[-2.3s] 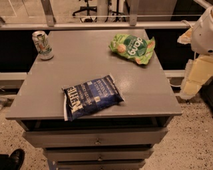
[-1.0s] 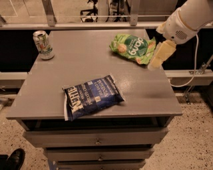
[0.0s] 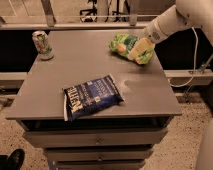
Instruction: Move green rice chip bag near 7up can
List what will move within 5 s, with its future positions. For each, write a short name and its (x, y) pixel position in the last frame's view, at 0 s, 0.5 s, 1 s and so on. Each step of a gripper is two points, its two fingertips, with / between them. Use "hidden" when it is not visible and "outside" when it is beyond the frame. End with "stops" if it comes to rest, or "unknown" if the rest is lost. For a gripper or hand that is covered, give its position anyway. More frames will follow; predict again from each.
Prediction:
green rice chip bag: (133, 48) (133, 48) (131, 49) (128, 49) (127, 46) (126, 41) (122, 37) (119, 37) (110, 42) (101, 46) (101, 46)
robot gripper: (129, 58)/(140, 34) (124, 55)/(136, 35) (122, 50)/(132, 36) (122, 44)/(127, 37) (123, 35)/(126, 32) (124, 27)/(126, 25) (121, 23)/(123, 21) (118, 23)/(120, 21) (106, 19)/(108, 17) (92, 15)/(94, 13) (83, 15)/(85, 13)

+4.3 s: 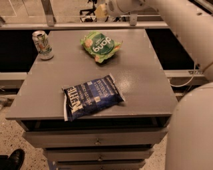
green rice chip bag: (101, 46) (101, 46) (101, 46) (101, 46) (101, 46) (101, 46) (100, 46) (99, 44) (98, 36) (95, 28) (84, 24)
robot gripper: (96, 15)/(97, 13) (86, 15)/(88, 13) (88, 20)/(90, 16) (93, 27)/(96, 22) (91, 38)/(99, 30) (91, 44)/(100, 34) (94, 46)/(101, 39) (97, 44)/(101, 40) (98, 34)/(100, 32) (95, 25)/(97, 23) (85, 21)/(87, 19)

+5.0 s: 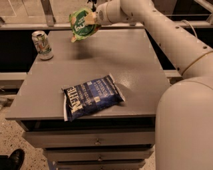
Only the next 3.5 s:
green rice chip bag: (84, 24) (76, 31) (69, 37) (66, 41) (64, 45) (63, 48) stops
7up can: (43, 45) (43, 45) (43, 45) (43, 45) (41, 46) (39, 46) stops
robot gripper: (85, 21)/(87, 19) (77, 27)/(79, 24) (70, 33)/(72, 30) (66, 36)/(68, 34) (59, 38)/(64, 34) (56, 38)/(64, 32) (77, 38)/(83, 34) (95, 39)/(100, 35)

